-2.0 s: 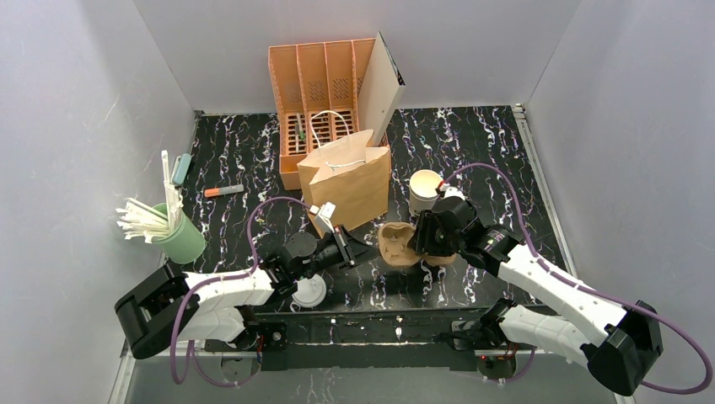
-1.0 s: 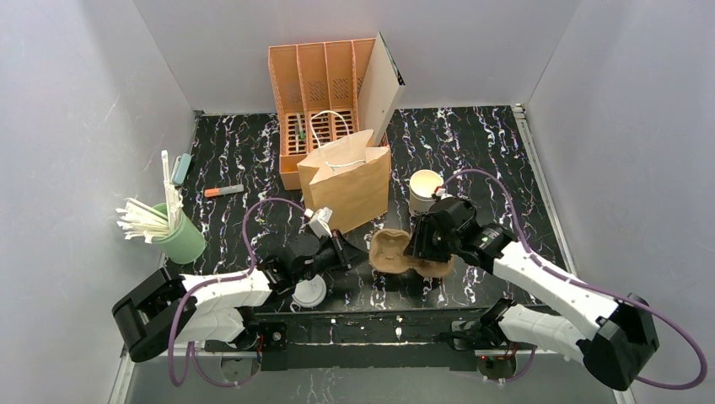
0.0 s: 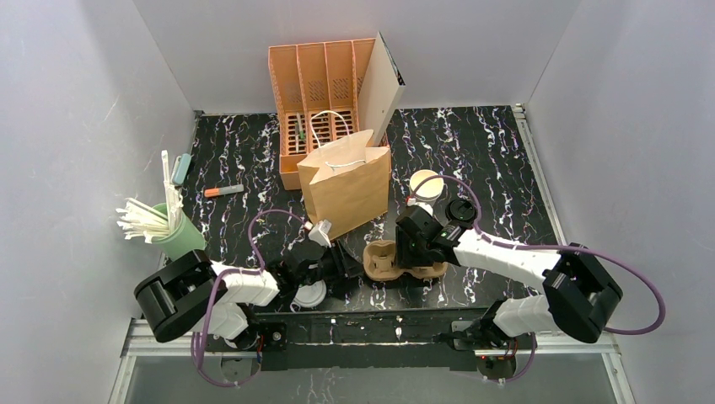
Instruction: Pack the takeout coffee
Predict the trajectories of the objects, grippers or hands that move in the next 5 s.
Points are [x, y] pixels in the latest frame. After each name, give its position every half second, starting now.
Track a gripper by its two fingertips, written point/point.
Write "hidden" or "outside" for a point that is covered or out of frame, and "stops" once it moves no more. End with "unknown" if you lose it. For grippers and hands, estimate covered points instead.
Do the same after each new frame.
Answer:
brown pulp cup carrier: [406, 262] [404, 263] [399, 262] [399, 262] [398, 262] [398, 262] [398, 262] [397, 262] [396, 262] [391, 261] [386, 260]
brown pulp cup carrier stack: [406, 260] [404, 261] [399, 260] [399, 260] [398, 260] [398, 260] [398, 260] [399, 256] [398, 256] [393, 255] [388, 255]
left gripper: [364, 268]/[361, 273] [362, 269]/[360, 275] [357, 268]/[355, 274] [359, 265]/[357, 271] [360, 262]/[357, 267] [360, 261]/[357, 267] [360, 261]/[358, 267] [361, 264]/[359, 269] [360, 264]/[358, 269] [355, 264]/[353, 269] [350, 264]/[348, 269]
right gripper: [397, 261]/[408, 266] [397, 262]/[408, 267] [395, 260]/[409, 263] [378, 268]/[389, 276] [365, 267]/[375, 278] [362, 266]/[372, 278] [363, 264]/[373, 277] [371, 254]/[378, 263] [369, 256]/[376, 264] [370, 259]/[380, 264] [371, 261]/[384, 263]

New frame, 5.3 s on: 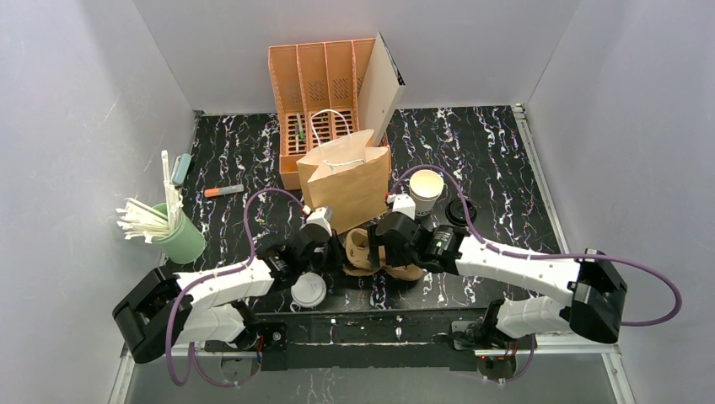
brown pulp cup carrier: [382, 259] [381, 259] [380, 259] [380, 257] [378, 255] [366, 259] [367, 260] [362, 258] [358, 260] [356, 260] [363, 247]
brown pulp cup carrier stack: [384, 254] [383, 254] [382, 253] [386, 247] [399, 239] [427, 239] [443, 251] stops
left gripper: [346, 263]/[344, 269] [346, 263]/[343, 269] [345, 263]/[342, 268] [346, 258]/[343, 264] [344, 255]/[341, 261] [333, 260]/[331, 265] [334, 260]/[332, 265] [333, 254]/[330, 264] [327, 251]/[324, 263] [296, 211]/[305, 248] [291, 198]/[301, 238]
right gripper: [372, 263]/[387, 262] [376, 251]/[391, 254] [375, 250]/[388, 253] [381, 246]/[393, 249] [395, 238]/[408, 243] [420, 235]/[433, 241] [409, 245]/[428, 249] [371, 261]/[388, 263] [349, 263]/[365, 265] [342, 259]/[354, 264] [356, 248]/[366, 253]

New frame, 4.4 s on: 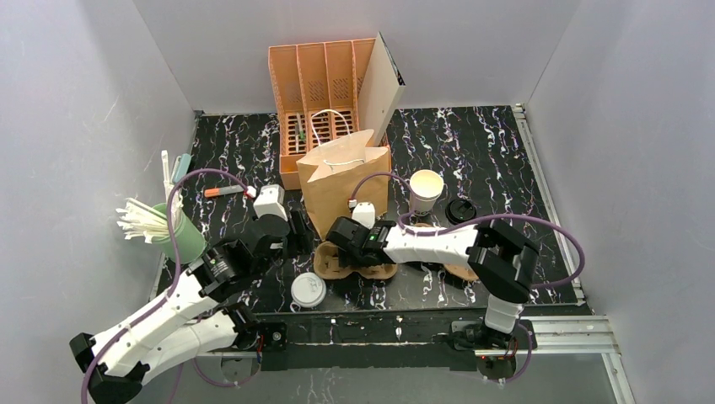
brown pulp cup carrier: [355, 261] [362, 254] [372, 194] [386, 124] [367, 112] [338, 125] [335, 129] [334, 140] [341, 147] [349, 151] [348, 162]
left gripper: [297, 212]/[306, 249] [290, 204]/[301, 243] [297, 157]/[307, 199] [301, 116]/[311, 160] [304, 130]/[314, 164] [308, 149]/[316, 170] [302, 156]/[309, 173] [301, 163]/[305, 175] [300, 168]/[303, 175] stops
right gripper: [340, 260]/[352, 264] [354, 256]/[364, 260] [366, 194]/[375, 204] [380, 123]/[388, 137] [361, 106]/[369, 117] [334, 116]/[342, 123] [332, 122]/[340, 129] [331, 133]/[340, 140] [339, 141]/[347, 147] [347, 143]/[357, 149] [346, 154]/[357, 159]

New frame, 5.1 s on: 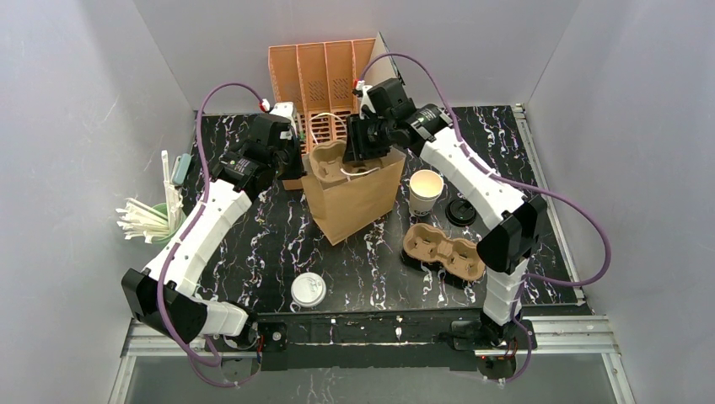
brown paper bag: [351, 191] [351, 191] [352, 190] [351, 190] [353, 192] [356, 195] [355, 197] [354, 201] [356, 206] stops
brown pulp cup carrier: [347, 166] [347, 166] [350, 163] [354, 164] [356, 179] [357, 182] [354, 187] [352, 197] [354, 205] hidden hidden
left gripper: [302, 171]/[305, 175] [302, 171]/[305, 175] [302, 170]/[305, 174] [302, 170]/[306, 174] [304, 169]/[308, 174] [317, 153]/[319, 172] [328, 157]/[328, 172] [324, 164]/[324, 170] [325, 168]/[324, 174] [325, 171]/[324, 178] [326, 174]/[324, 181]
right gripper: [345, 158]/[355, 163] [345, 161]/[356, 164] [348, 156]/[359, 160] [355, 157]/[365, 160] [352, 171]/[362, 175] [352, 177]/[362, 182] [350, 182]/[360, 187] [347, 192]/[357, 197] [347, 202]/[357, 206] [346, 208]/[357, 214] [344, 212]/[355, 218]

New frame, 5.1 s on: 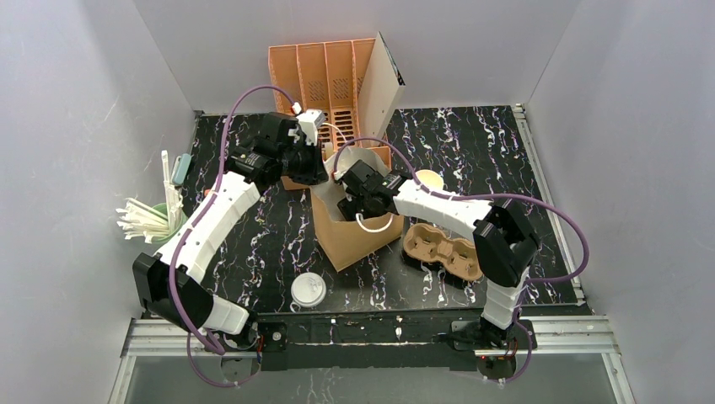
brown paper bag: [356, 210] [359, 207] [358, 209] [357, 210] [357, 209] [358, 208] [359, 209] [354, 206] [345, 203] [337, 199] [336, 199]
left gripper: [326, 175]/[324, 182] [329, 175]/[326, 182] [328, 178]/[324, 185] [328, 179]/[325, 186] [329, 180]/[326, 186] [330, 180]/[326, 186] [328, 180]/[325, 186] [327, 179]/[324, 186] [312, 157]/[316, 180] [297, 135]/[309, 173] [316, 138]/[317, 175]
right gripper: [343, 213]/[354, 220] [337, 208]/[354, 219] [341, 209]/[362, 208] [351, 213]/[362, 212] [352, 216]/[359, 217] [350, 219]/[357, 221] [346, 217]/[354, 222] [350, 202]/[359, 203] [363, 177]/[377, 180] [377, 152]/[395, 158] [372, 154]/[390, 160]

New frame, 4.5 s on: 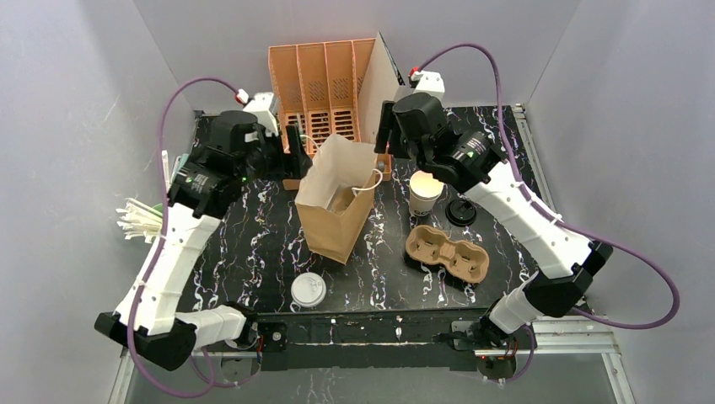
brown paper bag: [336, 199] [336, 199] [336, 199] [336, 199] [335, 200] [338, 184] [343, 185] [347, 200] [360, 194] [370, 205] [376, 202]
brown pulp cup carrier: [340, 214] [340, 214] [340, 214] [340, 214] [340, 214] [336, 200] [334, 190] [338, 198] [363, 201] [368, 220] [374, 218]
left gripper: [296, 134]/[308, 173] [317, 138]/[318, 175] [338, 142]/[327, 176] [333, 150]/[320, 182] [324, 171]/[318, 182] [319, 172]/[315, 179] [314, 184]/[307, 202] [323, 199]/[317, 206] [339, 179]/[332, 186] [347, 188]/[341, 196] [331, 141]/[349, 178]
right gripper: [378, 151]/[397, 156] [372, 154]/[390, 161] [367, 157]/[383, 165] [369, 161]/[384, 167] [372, 163]/[379, 167] [371, 152]/[377, 158] [377, 151]/[384, 166] [381, 173]/[389, 189] [394, 166]/[399, 182] [390, 155]/[397, 162] [376, 144]/[394, 145]

